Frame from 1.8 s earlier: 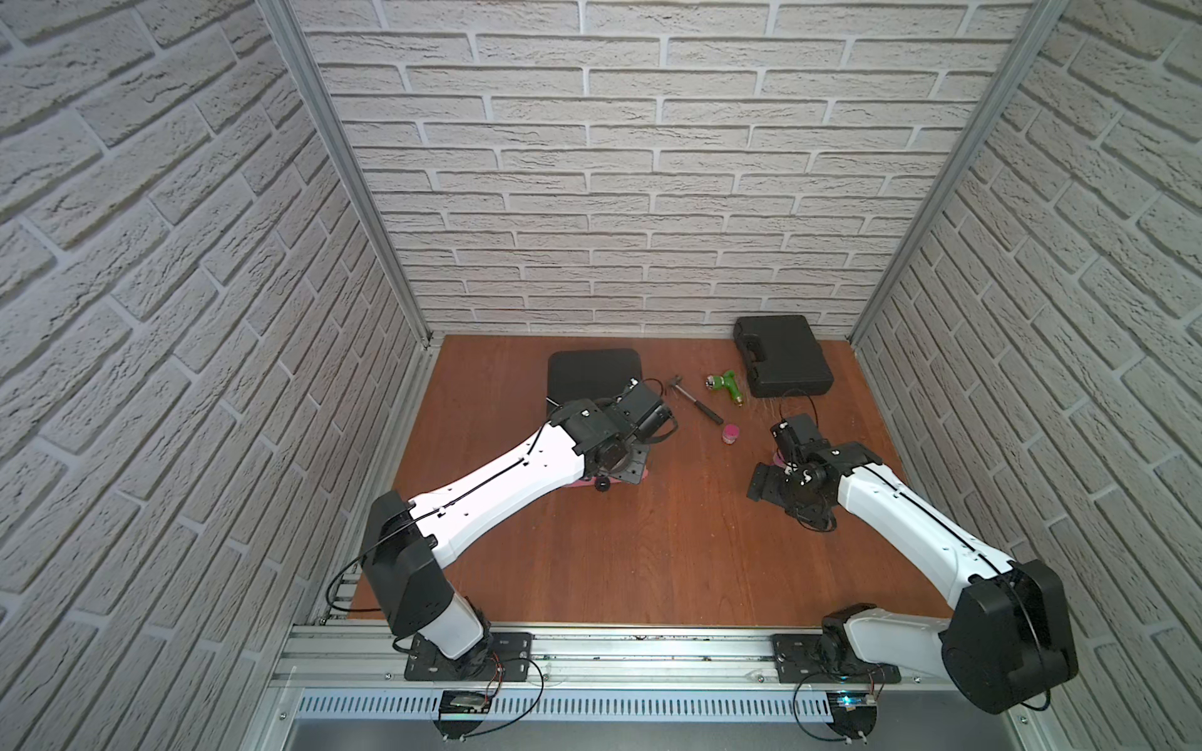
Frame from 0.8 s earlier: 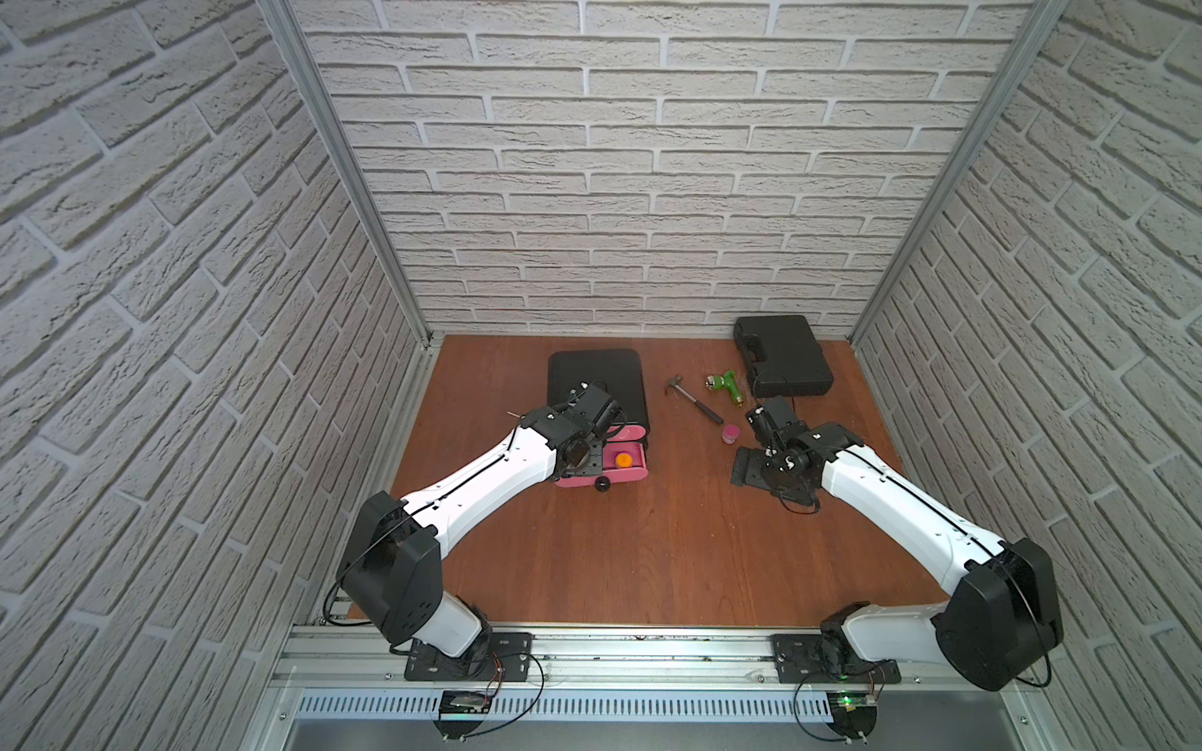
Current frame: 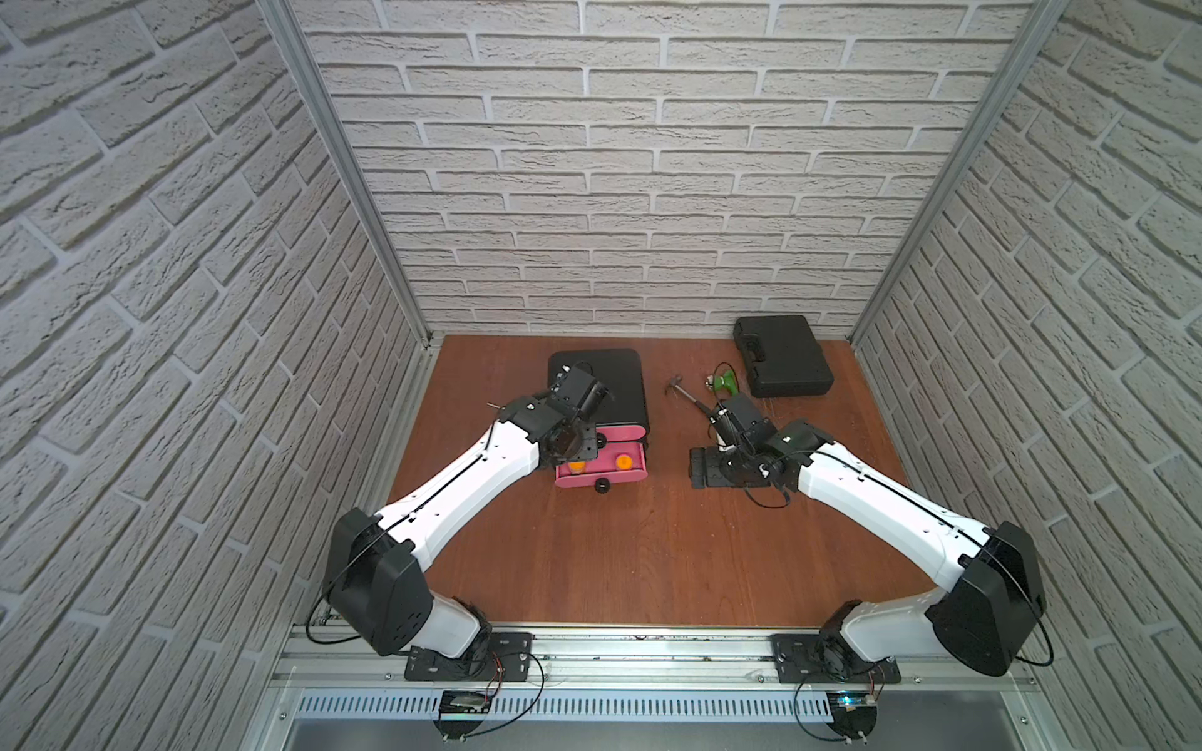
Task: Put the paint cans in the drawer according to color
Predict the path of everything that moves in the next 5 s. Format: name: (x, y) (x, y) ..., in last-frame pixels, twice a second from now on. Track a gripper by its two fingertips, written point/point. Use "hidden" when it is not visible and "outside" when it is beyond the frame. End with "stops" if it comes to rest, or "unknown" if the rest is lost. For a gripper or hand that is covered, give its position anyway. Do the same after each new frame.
robot's left gripper: (564, 445)/(582, 443) (561, 403)/(572, 399) (571, 403)/(580, 399) (573, 403)/(583, 400) (576, 403)/(585, 400) stops
robot's right gripper: (690, 473)/(735, 472) (635, 507)/(652, 495) (613, 502)/(614, 501) (608, 481)/(609, 480) (607, 467)/(608, 466) (608, 461)/(608, 461) (608, 491)/(628, 475) (627, 501)/(650, 506) (600, 489)/(614, 501) (596, 482)/(606, 495) (596, 476)/(602, 489)

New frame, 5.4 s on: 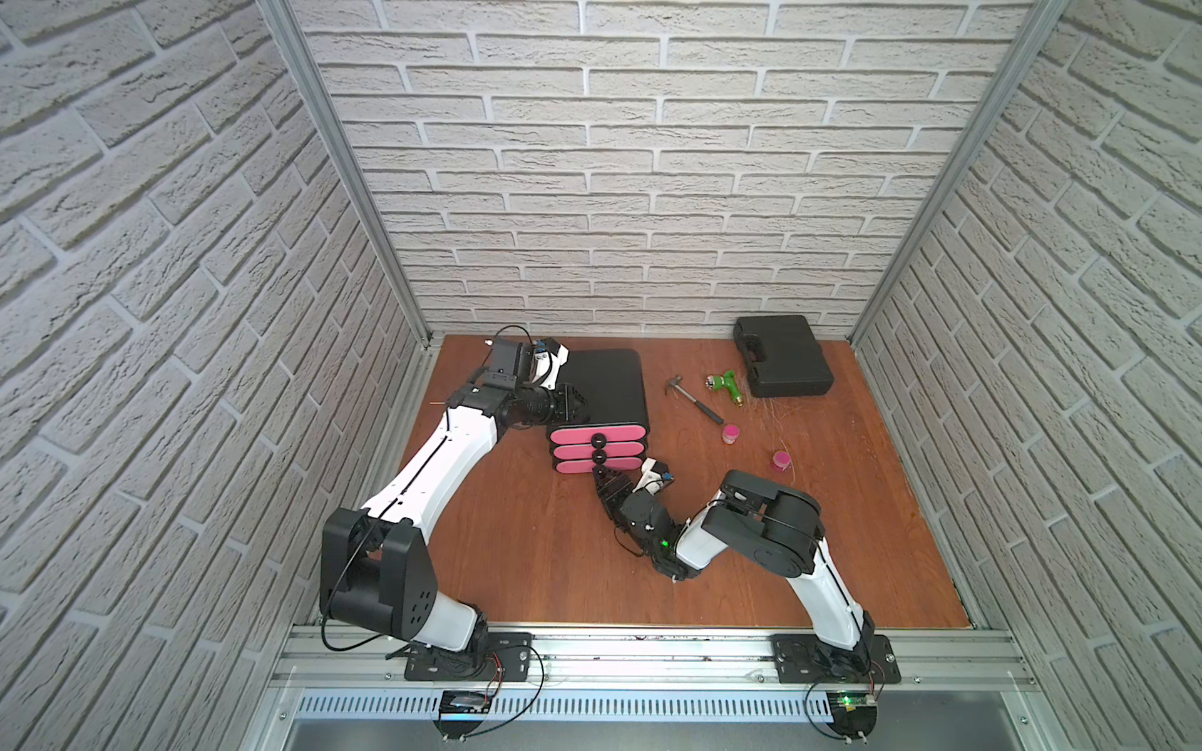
robot's left gripper: (577, 409)/(587, 408) (577, 410)/(587, 409) (577, 410)/(587, 409) (578, 408)/(588, 407) (578, 408)/(588, 407) (578, 412)/(588, 410) (572, 410)/(588, 404) (529, 438)/(573, 423) (492, 454)/(542, 437) (479, 456)/(531, 438) (478, 457)/(530, 439)
robot's right gripper: (596, 468)/(601, 480) (596, 468)/(599, 477) (595, 482)/(599, 489) (592, 500)/(597, 507) (586, 512)/(595, 522) (588, 494)/(608, 509) (691, 454)/(725, 467) (766, 450)/(796, 461) stops

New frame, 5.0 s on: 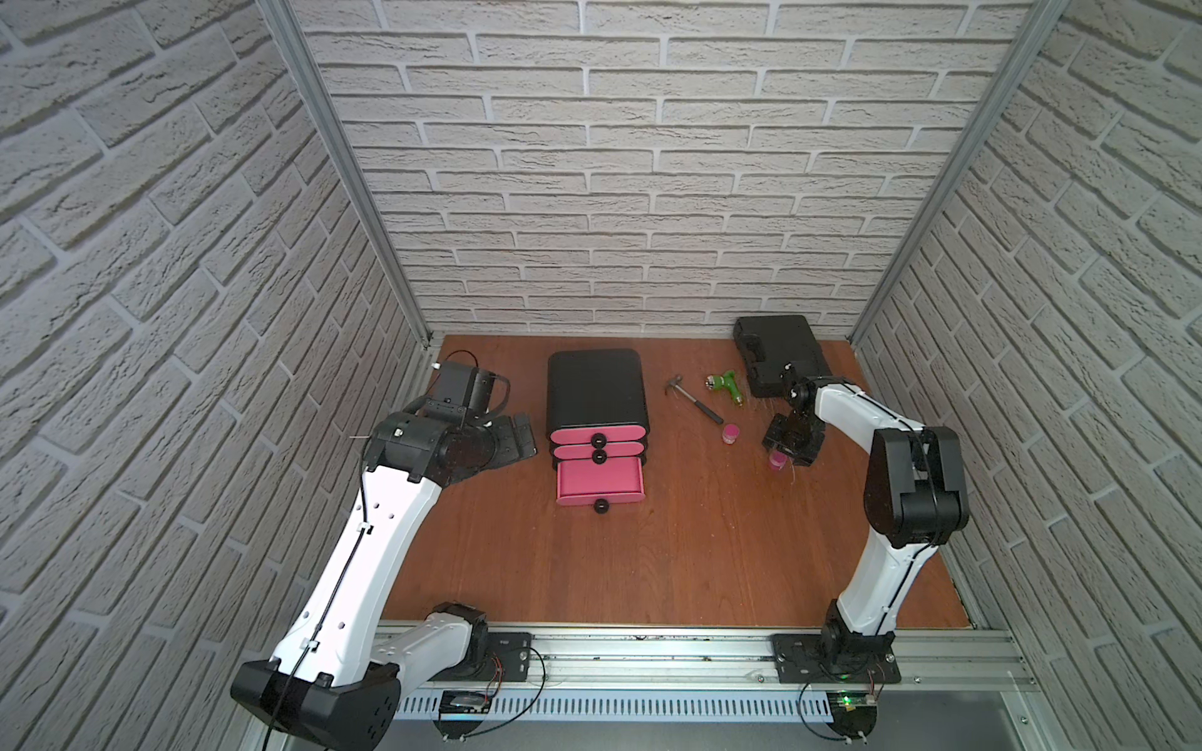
magenta paint can: (778, 458) (778, 458) hidden hidden hidden hidden hidden hidden hidden (608, 484) (608, 484)
robot's left gripper: (478, 457)/(530, 439) (479, 458)/(531, 440) (477, 461)/(529, 442) (473, 471)/(518, 444) (479, 484)/(522, 455) (479, 487)/(523, 458) (481, 491)/(525, 462) (480, 493)/(525, 464) (479, 491)/(524, 463) (492, 474)/(536, 452) (539, 458)/(583, 451)
robot's right gripper: (769, 451)/(793, 462) (768, 456)/(790, 467) (768, 459)/(782, 465) (700, 474)/(716, 474) (637, 491)/(652, 487) (615, 479)/(630, 474) (599, 480)/(613, 475) (599, 478)/(618, 472) (602, 472)/(626, 465) (677, 450)/(713, 450) (725, 448)/(757, 454)

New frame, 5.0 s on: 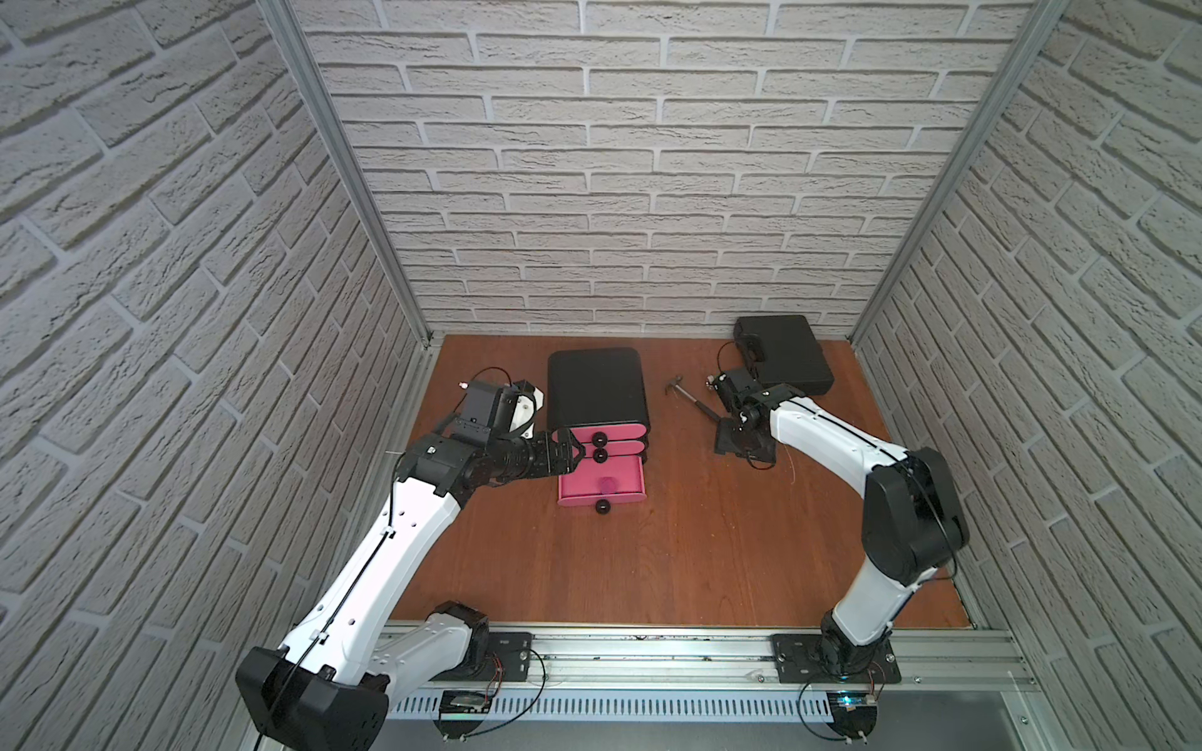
robot's left gripper: (539, 458)/(583, 451) (526, 455)/(573, 448) (524, 453)/(572, 445) (521, 453)/(569, 445) (500, 453)/(548, 439) (477, 471)/(521, 446) (478, 496)/(518, 463) (468, 510)/(505, 471) (463, 517)/(500, 476) stops
robot's right gripper: (724, 448)/(756, 452) (716, 421)/(743, 426) (717, 428)/(741, 432) (723, 431)/(738, 434) (731, 444)/(747, 447) (666, 476)/(681, 471) (605, 489)/(616, 477) (582, 491)/(591, 477) (579, 490)/(586, 475) stops

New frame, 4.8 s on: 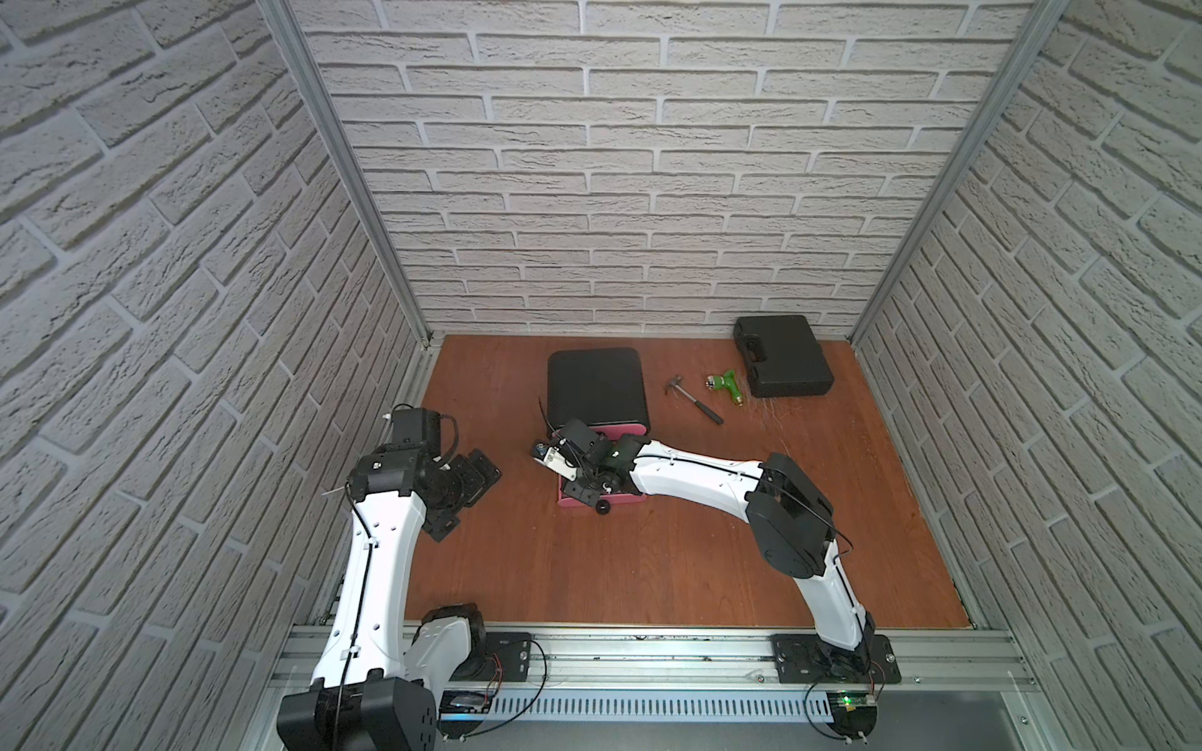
robot's left gripper: (459, 518)/(497, 477) (467, 487)/(497, 456) (527, 412)/(538, 403) (570, 400)/(581, 393) (579, 399)/(591, 392) (580, 402)/(592, 395) (580, 402)/(592, 396) (580, 402)/(593, 396) (579, 402)/(593, 395) (577, 400)/(592, 391) (512, 378)/(554, 361)
robot's right gripper: (571, 487)/(580, 466) (590, 488)/(599, 471) (632, 524)/(633, 523) (622, 511)/(622, 510) (618, 520)/(618, 519) (611, 511)/(611, 510) (610, 476)/(610, 474) (611, 469)/(611, 468) (618, 487)/(618, 485) (629, 494)/(636, 477) (674, 440)/(720, 412)

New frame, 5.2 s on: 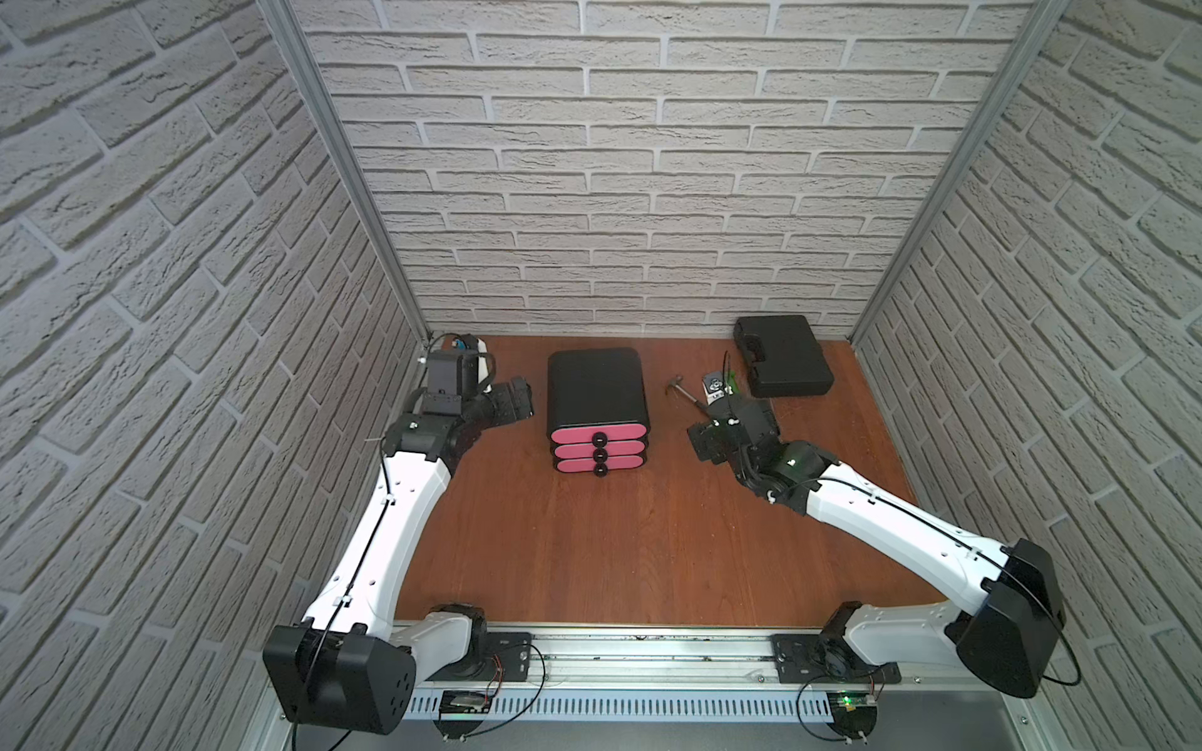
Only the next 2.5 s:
robot's left gripper: (482, 400)/(529, 390) (429, 462)/(476, 455) (466, 434)/(509, 436) stops
robot's right gripper: (699, 424)/(747, 405) (754, 432)/(799, 426) (763, 439)/(808, 438) stops

